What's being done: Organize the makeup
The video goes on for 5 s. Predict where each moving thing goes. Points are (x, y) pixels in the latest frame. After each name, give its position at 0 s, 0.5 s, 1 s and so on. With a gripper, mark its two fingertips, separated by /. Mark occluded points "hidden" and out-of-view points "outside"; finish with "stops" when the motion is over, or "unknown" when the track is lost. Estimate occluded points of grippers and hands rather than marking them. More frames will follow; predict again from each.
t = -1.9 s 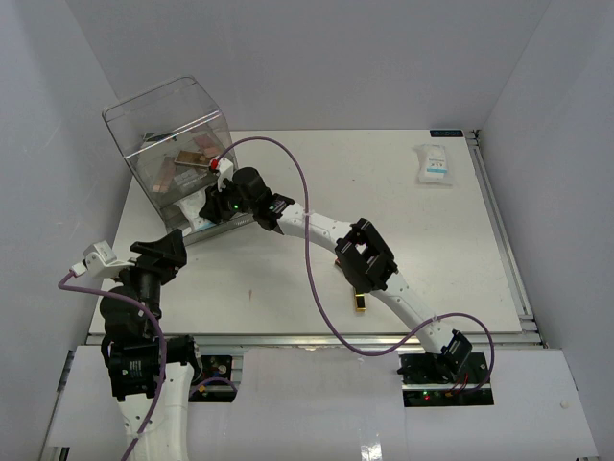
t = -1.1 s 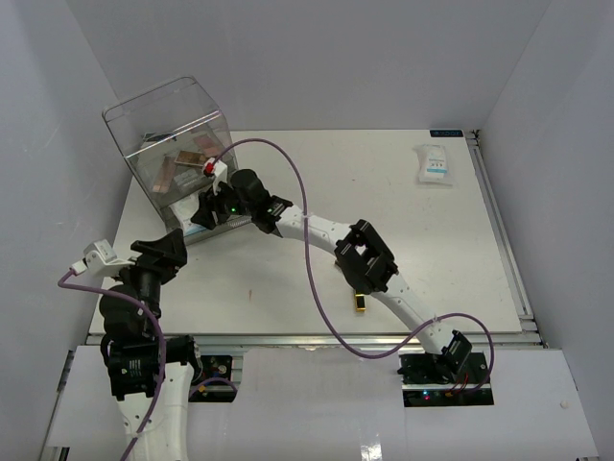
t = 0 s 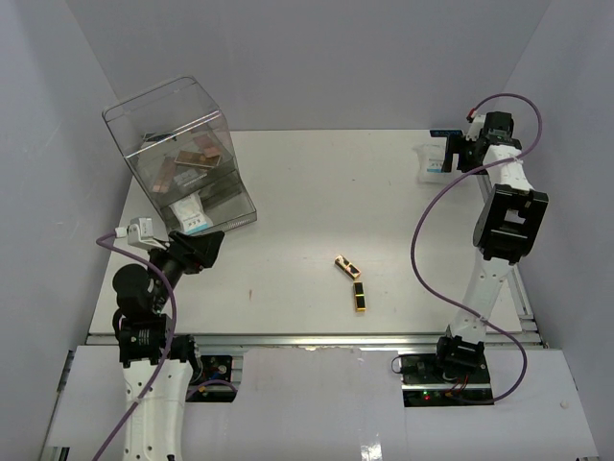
white cotton pad packet: (434, 164) (434, 164) (427, 170) (393, 176) (293, 182) (230, 191) (222, 186) (215, 192) (219, 196) (222, 197) (225, 199)
robot's left gripper: (202, 235)/(221, 231) (202, 238)/(221, 234) (205, 241)/(223, 237) (223, 233)/(234, 230) (216, 226)/(229, 224) (204, 236)/(220, 232) (202, 241)/(219, 236) stops
robot's right gripper: (442, 170)/(467, 171) (438, 157)/(458, 162) (436, 163)/(440, 165) (413, 183)/(414, 183) (312, 183)/(312, 183) (232, 191)/(232, 191) (231, 186)/(231, 186) (224, 198)/(231, 194) (227, 195)/(233, 187) (205, 191)/(206, 186) (211, 190)/(213, 185)

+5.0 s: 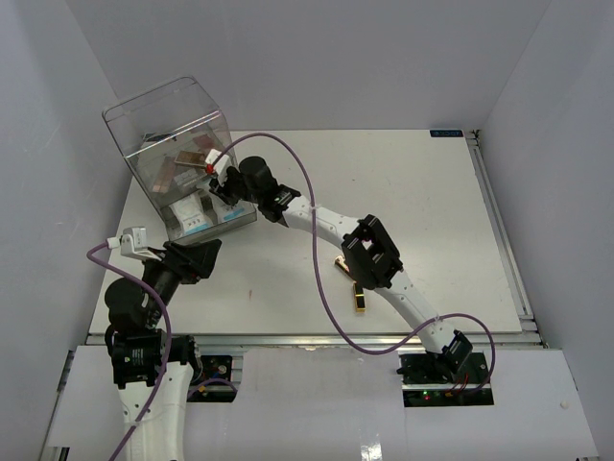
white cotton pad packet: (191, 214) (191, 214) (191, 214) (191, 214) (191, 214) (191, 214) (190, 212) (186, 203) hidden hidden hidden
clear drawer with ribbed front: (205, 202) (205, 202) (205, 202) (205, 202) (205, 202) (205, 202) (204, 200) (199, 190) (194, 182) (192, 178) (191, 177)
robot's left gripper: (199, 242)/(218, 238) (199, 242)/(218, 239) (199, 242)/(218, 239) (200, 242)/(219, 239) (224, 258)/(229, 253) (257, 247)/(265, 248) (230, 241)/(238, 247) (218, 229)/(226, 236) (205, 212)/(217, 221) (196, 197)/(218, 211) (205, 206)/(225, 212)
robot's right gripper: (211, 190)/(213, 185) (217, 191)/(220, 186) (214, 181)/(217, 176) (233, 166)/(236, 161) (287, 161)/(290, 155) (311, 202)/(313, 196) (330, 203)/(331, 197) (333, 203)/(334, 198) (336, 202)/(337, 196) (340, 202)/(341, 196) (342, 200)/(344, 195)

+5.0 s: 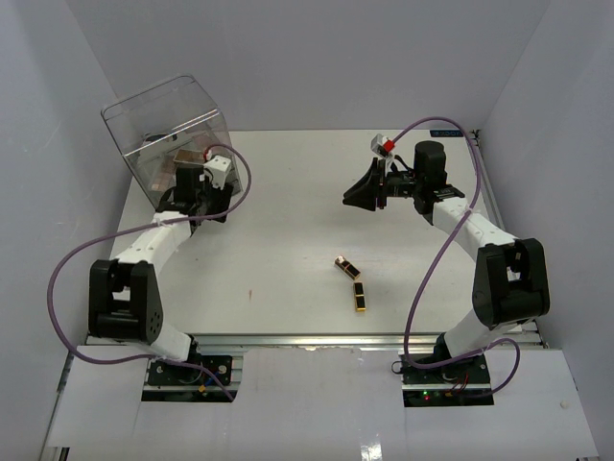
robot's left gripper: (204, 204)/(225, 211) (212, 242)/(224, 235) (198, 221)/(199, 212) (199, 213)/(197, 205) (198, 213)/(196, 206) (202, 220)/(200, 214) (204, 216)/(201, 208) (205, 214)/(202, 206) (208, 215)/(206, 207) (206, 210)/(203, 201) (207, 209)/(204, 201)

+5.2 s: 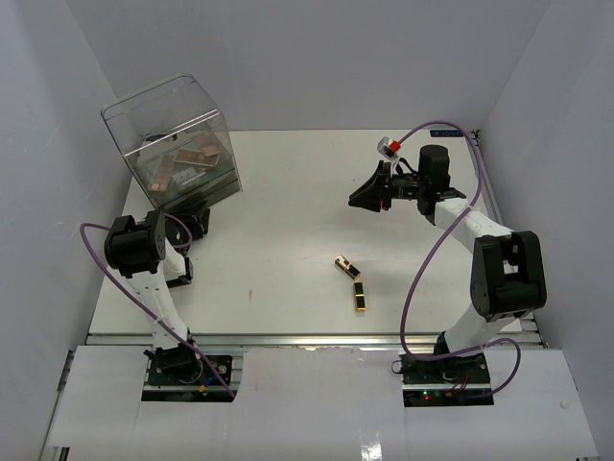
robot's left gripper: (206, 208)/(203, 201) (206, 208)/(202, 199) (200, 201)/(197, 194) (197, 201)/(196, 198) (198, 204)/(198, 204) (217, 230)/(217, 230) (219, 236)/(216, 229) (205, 211)/(202, 202) (203, 204)/(200, 195) (201, 199)/(198, 190) (205, 208)/(202, 198)

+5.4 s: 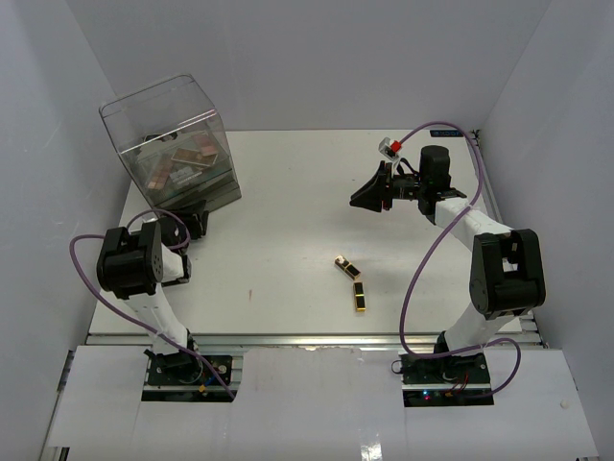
black and gold lipstick: (347, 267) (347, 267) (347, 267) (347, 267) (347, 267) (331, 254) (313, 239) (301, 230) hidden hidden (216, 210)
clear drawer with ribbed front: (193, 189) (193, 188) (194, 191) (202, 209) stops
robot's left gripper: (206, 211)/(203, 200) (203, 205)/(202, 202) (205, 209)/(205, 208) (215, 230)/(213, 223) (224, 246)/(219, 224) (205, 235)/(214, 220) (199, 216)/(221, 210) (191, 221)/(217, 222) (165, 227)/(197, 223) (164, 226)/(196, 222) (253, 247)/(274, 250)
robot's right gripper: (350, 201)/(351, 197) (351, 201)/(352, 197) (351, 201)/(352, 197) (351, 201)/(352, 197) (332, 224)/(340, 209) (333, 269)/(347, 250) (346, 271)/(349, 267) (262, 217)/(261, 210) (215, 202)/(215, 195) (220, 218)/(223, 190) (340, 206)/(346, 181)

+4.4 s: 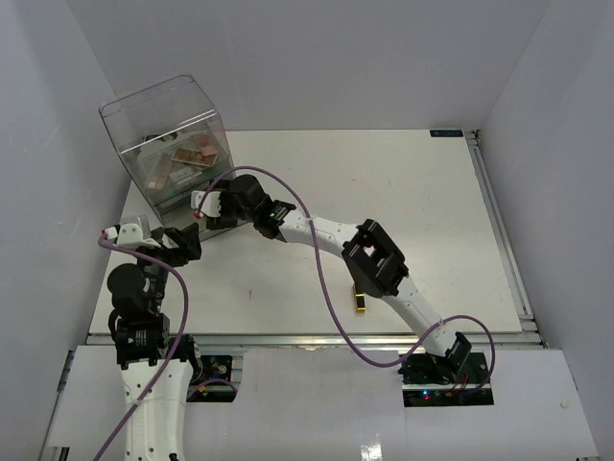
black and gold lipstick: (359, 296) (359, 296) (359, 297) (334, 285) (292, 264) (217, 224) (193, 214) (202, 222) (202, 223) hidden hidden
clear drawer with ribbed front: (202, 209) (202, 209) (202, 209) (202, 209) (202, 209) (202, 209) (202, 209) (202, 209) (202, 209) (201, 206) (195, 193)
robot's left gripper: (163, 227)/(194, 222) (232, 238)/(253, 239) (324, 281)/(352, 287) (349, 286)/(366, 286) (317, 281)/(324, 281) (193, 211)/(197, 205) (182, 218)/(182, 210) (182, 226)/(182, 204) (232, 204)/(232, 204) (247, 227)/(247, 227) (224, 218)/(227, 221)
robot's right gripper: (216, 212)/(218, 187) (319, 203)/(323, 176) (400, 219)/(421, 207) (403, 217)/(425, 206) (402, 218)/(424, 207) (402, 218)/(423, 207) (402, 218)/(423, 207) (402, 219)/(423, 207) (398, 227)/(406, 216) (399, 224)/(401, 220) (398, 227)/(400, 223)

